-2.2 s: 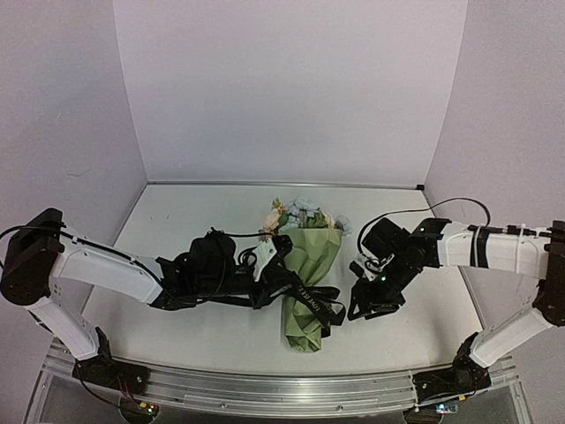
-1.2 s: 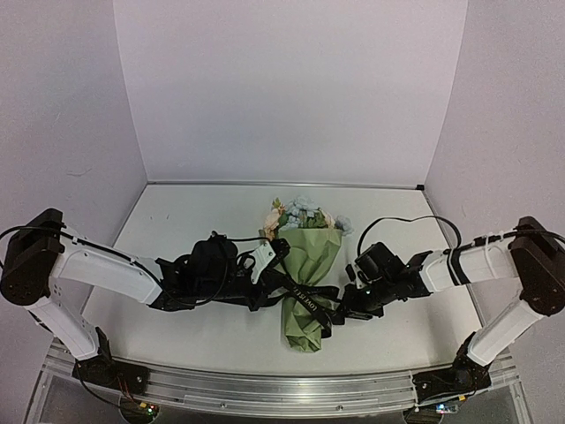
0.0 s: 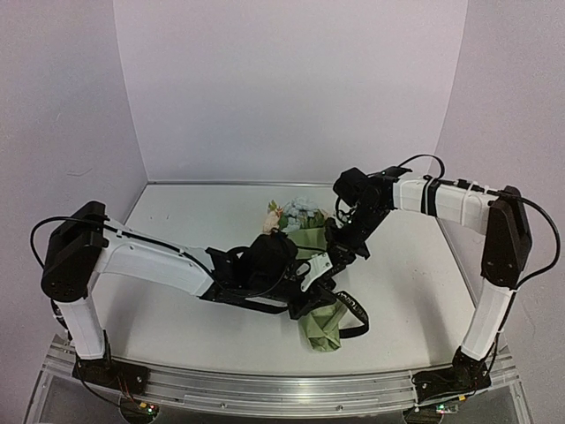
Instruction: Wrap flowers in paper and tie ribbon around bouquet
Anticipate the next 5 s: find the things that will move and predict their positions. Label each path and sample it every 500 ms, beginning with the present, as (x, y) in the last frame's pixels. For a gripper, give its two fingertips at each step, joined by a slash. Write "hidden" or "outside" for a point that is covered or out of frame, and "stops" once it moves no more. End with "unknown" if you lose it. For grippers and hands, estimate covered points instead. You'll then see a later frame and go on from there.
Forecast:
black lettered ribbon: (306, 299) (306, 300) (305, 295) (305, 295) (305, 295) (304, 294) (302, 294) (302, 293) (302, 293) (302, 291) (302, 288)
robot's left gripper: (332, 297)/(334, 301) (330, 289)/(339, 306) (300, 256)/(312, 270) (301, 262)/(312, 280) (307, 265)/(316, 280) (312, 272)/(312, 272) (299, 270)/(299, 270) stops
robot's right gripper: (323, 269)/(323, 269) (324, 268)/(324, 268) (323, 270)/(323, 270) (321, 272)/(321, 272) (319, 271)/(319, 271) (319, 269)/(325, 272) (345, 299)/(360, 296) (332, 301)/(345, 294) (333, 302)/(339, 299) (343, 295)/(343, 295) (345, 269)/(345, 269)

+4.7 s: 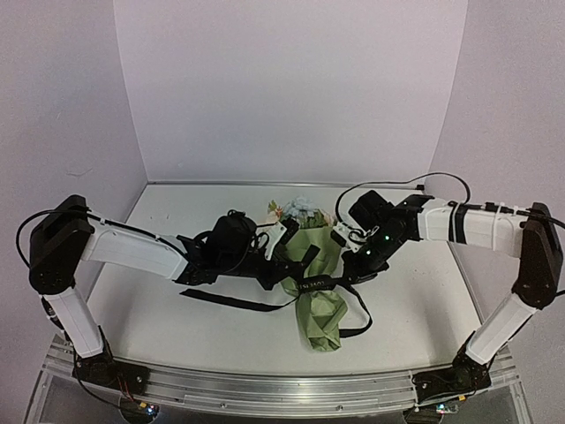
flower bouquet in green paper: (310, 268) (310, 268) (310, 268) (311, 269) (305, 277) stops
black lettered ribbon: (302, 290) (303, 287) (302, 290) (307, 295) (298, 302) (298, 300) (298, 300) (299, 306) stops
robot's left gripper: (298, 268)/(298, 268) (298, 269)/(298, 269) (299, 271)/(299, 271) (301, 279)/(301, 279) (287, 286)/(287, 286) (286, 286)/(286, 286) (296, 284)/(296, 284) (317, 329)/(318, 336) (305, 302)/(310, 316) (295, 280)/(306, 291) (298, 283)/(308, 293)
robot's right gripper: (344, 283)/(344, 283) (345, 264)/(345, 264) (336, 284)/(336, 284) (331, 301)/(331, 301) (325, 326)/(325, 326) (325, 309)/(325, 309) (315, 301)/(315, 301) (312, 298)/(312, 298) (315, 302)/(315, 302) (315, 299)/(315, 299) (314, 294)/(315, 294)

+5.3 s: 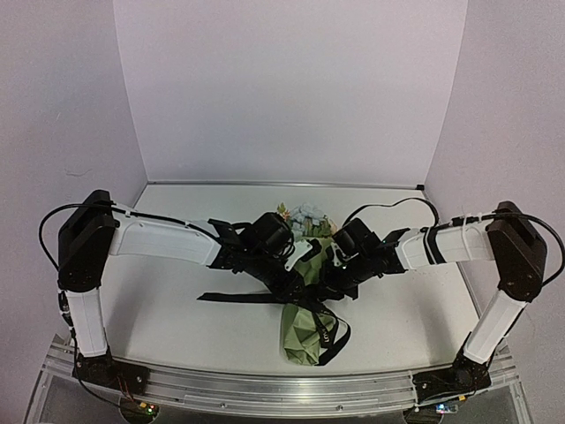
robot's left gripper: (299, 288)/(305, 294) (303, 290)/(303, 291) (302, 285)/(302, 285) (305, 292)/(305, 292) (301, 302)/(301, 302) (301, 304)/(301, 304) (301, 304)/(301, 304) (299, 303)/(299, 303) (297, 291)/(297, 291) (297, 288)/(297, 288) (290, 278)/(290, 278)
robot's right gripper: (314, 294)/(314, 294) (313, 295)/(313, 295) (307, 285)/(307, 285) (306, 287)/(306, 287) (305, 287)/(308, 288) (308, 285)/(313, 287) (309, 286)/(318, 289) (311, 287)/(314, 288) (301, 288)/(301, 288) (296, 288)/(296, 288) (303, 292)/(303, 292)

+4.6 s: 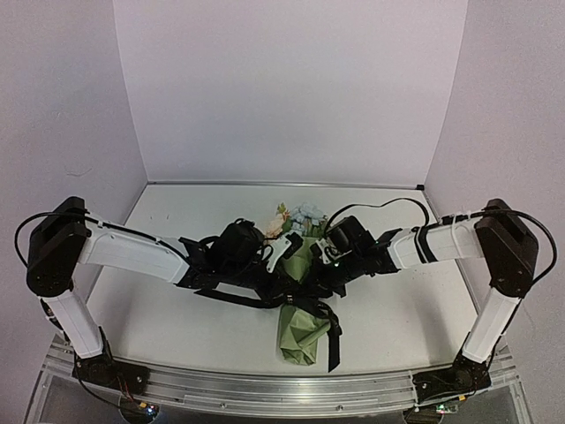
robot's left gripper: (295, 285)/(295, 285) (290, 279)/(290, 279) (296, 290)/(296, 290) (300, 303)/(300, 303) (300, 303)/(300, 303) (300, 304)/(300, 304) (300, 299)/(300, 299) (299, 300)/(299, 300) (299, 303)/(299, 303) stops
robot's right gripper: (299, 292)/(299, 292) (303, 291)/(303, 291) (296, 281)/(296, 281) (298, 287)/(299, 287) (301, 284)/(307, 286) (305, 285)/(314, 288) (307, 288)/(314, 290) (307, 288)/(315, 291) (302, 285)/(310, 288) (300, 288)/(306, 291) (302, 292)/(302, 293)

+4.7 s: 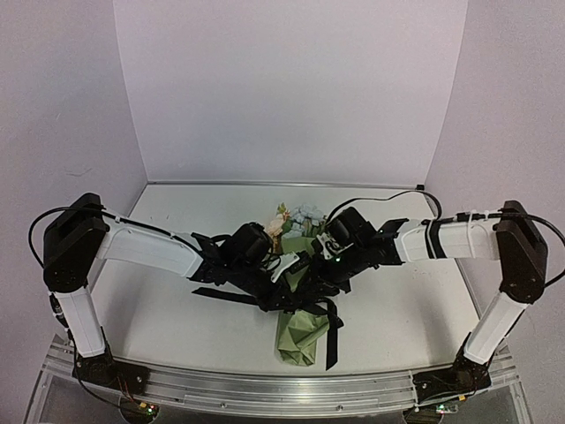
robot's left gripper: (297, 306)/(297, 307) (296, 307)/(297, 307) (296, 298)/(301, 304) (296, 281)/(302, 286) (300, 287)/(306, 293) (304, 290)/(308, 295) (308, 294)/(308, 294) (302, 283)/(302, 283) (298, 281)/(301, 284) (298, 281)/(304, 287) (299, 295)/(300, 296)
robot's right gripper: (299, 289)/(305, 292) (302, 293)/(303, 293) (312, 299)/(312, 299) (315, 304)/(316, 304) (316, 307)/(316, 307) stops

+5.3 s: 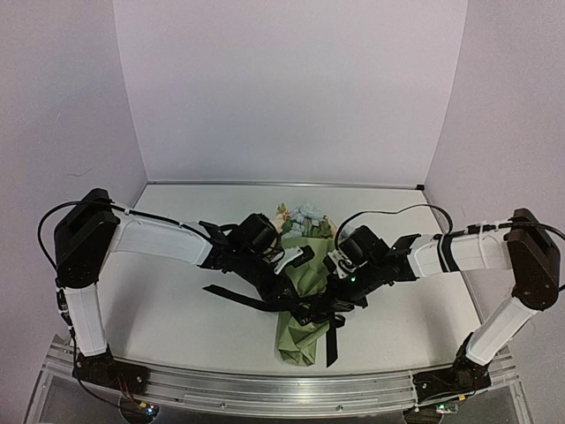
robot's left gripper: (297, 300)/(298, 301) (291, 299)/(295, 304) (291, 280)/(297, 287) (289, 291)/(295, 298) (291, 293)/(296, 299) (293, 295)/(296, 299) (297, 293)/(298, 294) (301, 287)/(301, 287) (296, 281)/(296, 281) (294, 279)/(298, 282) (291, 284)/(295, 288)

